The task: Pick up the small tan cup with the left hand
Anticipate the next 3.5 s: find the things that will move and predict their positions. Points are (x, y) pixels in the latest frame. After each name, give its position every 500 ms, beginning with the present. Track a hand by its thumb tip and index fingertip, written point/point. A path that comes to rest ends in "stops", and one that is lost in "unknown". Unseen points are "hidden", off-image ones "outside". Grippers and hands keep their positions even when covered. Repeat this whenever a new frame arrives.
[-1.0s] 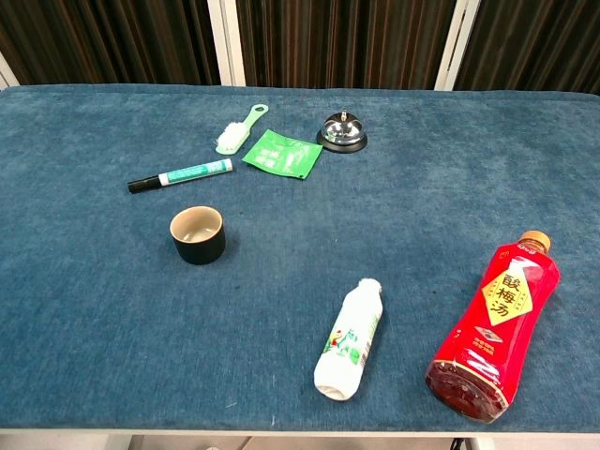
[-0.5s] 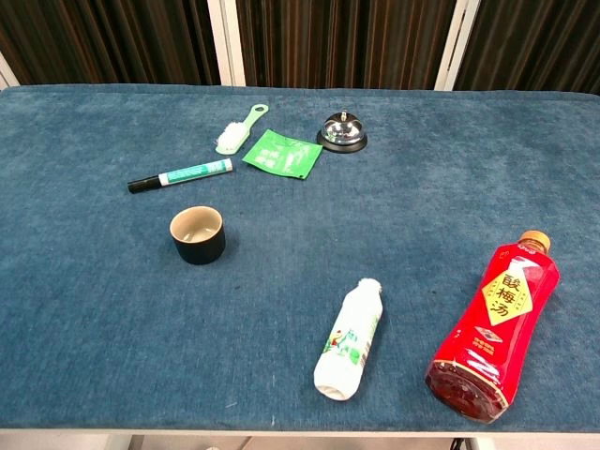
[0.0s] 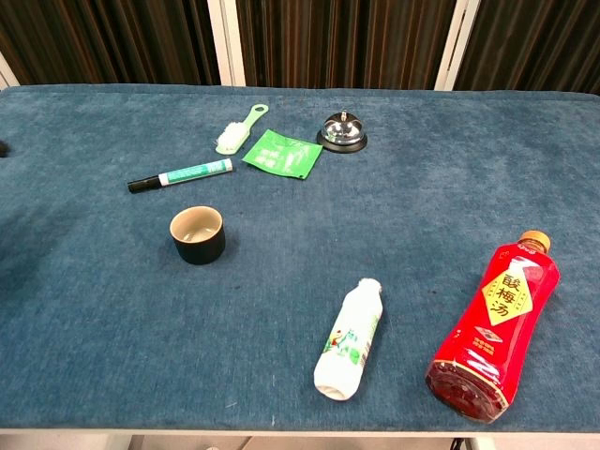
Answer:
small black cup with tan interior: (198, 235) (198, 235) (198, 235) (198, 235) (202, 241) (205, 242) (178, 179) (143, 93)
left robot hand: outside (138, 255)/(170, 170) (185, 265)/(214, 186) (183, 265)/(210, 199) (194, 271)/(218, 215) (202, 266)/(222, 217) (175, 203)/(193, 151) (140, 116)/(157, 60)

